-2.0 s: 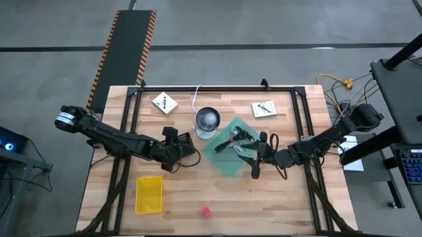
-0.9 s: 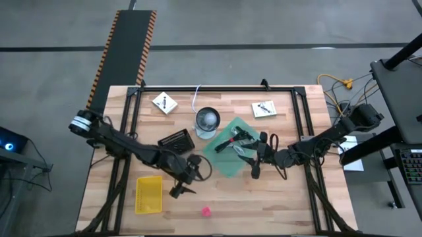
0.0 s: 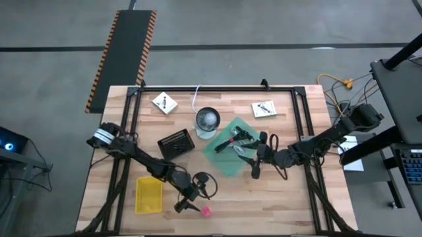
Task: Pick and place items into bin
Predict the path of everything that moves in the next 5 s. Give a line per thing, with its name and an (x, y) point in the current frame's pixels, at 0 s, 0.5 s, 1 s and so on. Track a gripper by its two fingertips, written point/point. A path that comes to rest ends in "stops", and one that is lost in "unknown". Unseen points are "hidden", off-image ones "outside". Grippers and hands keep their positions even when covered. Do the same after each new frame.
small pink object: (206, 211) (206, 211) (206, 211) (206, 211) (204, 199) (197, 171) hidden hidden hidden hidden (171, 144)
robot's left gripper: (210, 201)/(202, 211) (213, 205)/(204, 215) (213, 207)/(204, 217) (212, 208)/(206, 215) (212, 206)/(208, 211) (200, 166)/(199, 172) (183, 143)/(184, 150) (177, 141)/(178, 147) (177, 137)/(178, 146) (183, 134)/(183, 144) (182, 130)/(183, 140)
robot's right gripper: (238, 155)/(240, 147) (238, 155)/(240, 146) (238, 155)/(240, 146) (238, 155)/(240, 146) (238, 155)/(240, 146) (238, 155)/(240, 146) (238, 151)/(241, 143) (238, 149)/(242, 141) (238, 149)/(242, 141) (242, 138)/(247, 130) (250, 114)/(257, 108)

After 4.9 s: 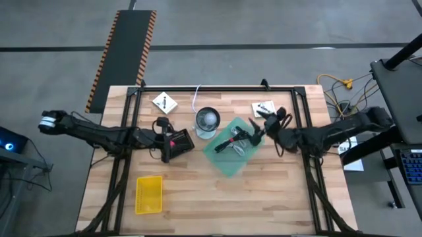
robot's right gripper: (248, 118)/(255, 112) (262, 99)/(269, 95) (259, 101)/(264, 96) (263, 111)/(265, 105) (262, 118)/(262, 108) (263, 118)/(262, 106) (262, 118)/(261, 106) (264, 118)/(264, 107) (264, 116)/(263, 107) (265, 114)/(265, 107) (259, 106)/(261, 99)

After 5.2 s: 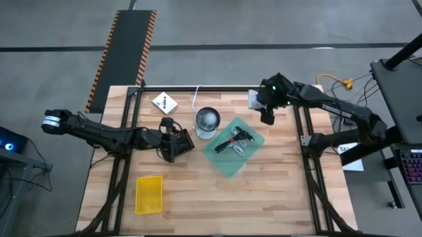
white printed box: (260, 100) (250, 111) (240, 122) (234, 124) (230, 123) (231, 120) (226, 121) (208, 136) (186, 152) (162, 173) (149, 186)
robot's left gripper: (187, 131)/(188, 142) (189, 120)/(192, 130) (199, 126)/(201, 136) (213, 127)/(215, 138) (218, 119)/(222, 129) (220, 123)/(220, 124) (215, 121)/(215, 122) (194, 130)/(194, 132) (174, 149)/(174, 150) (153, 172)/(153, 173) (144, 183)/(143, 184)
robot's right gripper: (256, 109)/(258, 101) (249, 120)/(250, 111) (236, 130)/(238, 123) (227, 131)/(229, 124) (226, 131)/(228, 124) (227, 131)/(229, 122) (225, 137)/(228, 126) (235, 143)/(240, 129) (242, 138)/(249, 124) stops

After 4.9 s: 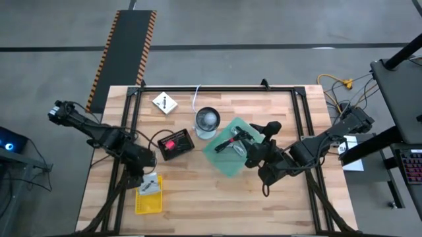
white printed box: (149, 184) (148, 194) (148, 194) (149, 191) (150, 190) (150, 191) (150, 195) stops
robot's left gripper: (144, 180)/(144, 181) (145, 191)/(145, 192) (144, 191)/(144, 194) (144, 191)/(143, 196) (148, 183)/(147, 188) (153, 178)/(152, 184) (150, 188)/(148, 193) (167, 144)/(168, 150) (166, 98)/(169, 103) (167, 97)/(167, 102) (164, 96)/(162, 105)

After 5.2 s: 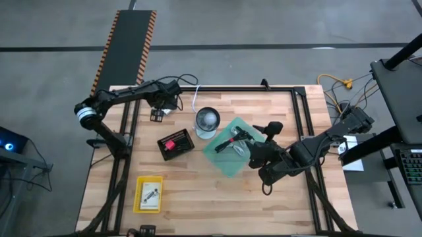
white printed box: (165, 103) (165, 103) (165, 103) (165, 103) (163, 104) (160, 105) (157, 106) hidden (145, 174) (148, 191) (147, 195)
robot's left gripper: (162, 99)/(160, 109) (163, 104)/(160, 112) (160, 101)/(158, 110) (160, 102)/(158, 111) (160, 110)/(159, 114) (158, 103)/(158, 103) (159, 112)/(159, 112) (158, 143)/(158, 143) (151, 183)/(151, 183) (161, 195)/(161, 195) (158, 198)/(158, 198)
robot's right gripper: (246, 140)/(252, 126) (248, 139)/(255, 125) (249, 139)/(256, 125) (249, 139)/(256, 125) (249, 139)/(256, 125) (250, 138)/(256, 125) (252, 136)/(258, 123) (258, 132)/(265, 118) (262, 128)/(269, 114) stops

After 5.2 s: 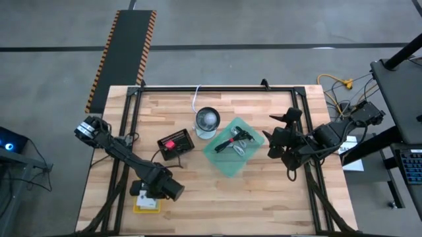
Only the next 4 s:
robot's left gripper: (159, 200)/(159, 200) (153, 199)/(161, 201) (203, 165)/(205, 170) (211, 139)/(211, 140) (174, 137)/(174, 137) (165, 137)/(165, 137) stops
robot's right gripper: (263, 130)/(269, 117) (263, 131)/(268, 118) (263, 131)/(269, 118) (262, 131)/(269, 119) (262, 132)/(270, 122) (264, 134)/(271, 127) (245, 175)/(245, 169) (240, 145)/(240, 145) (259, 129)/(259, 129)

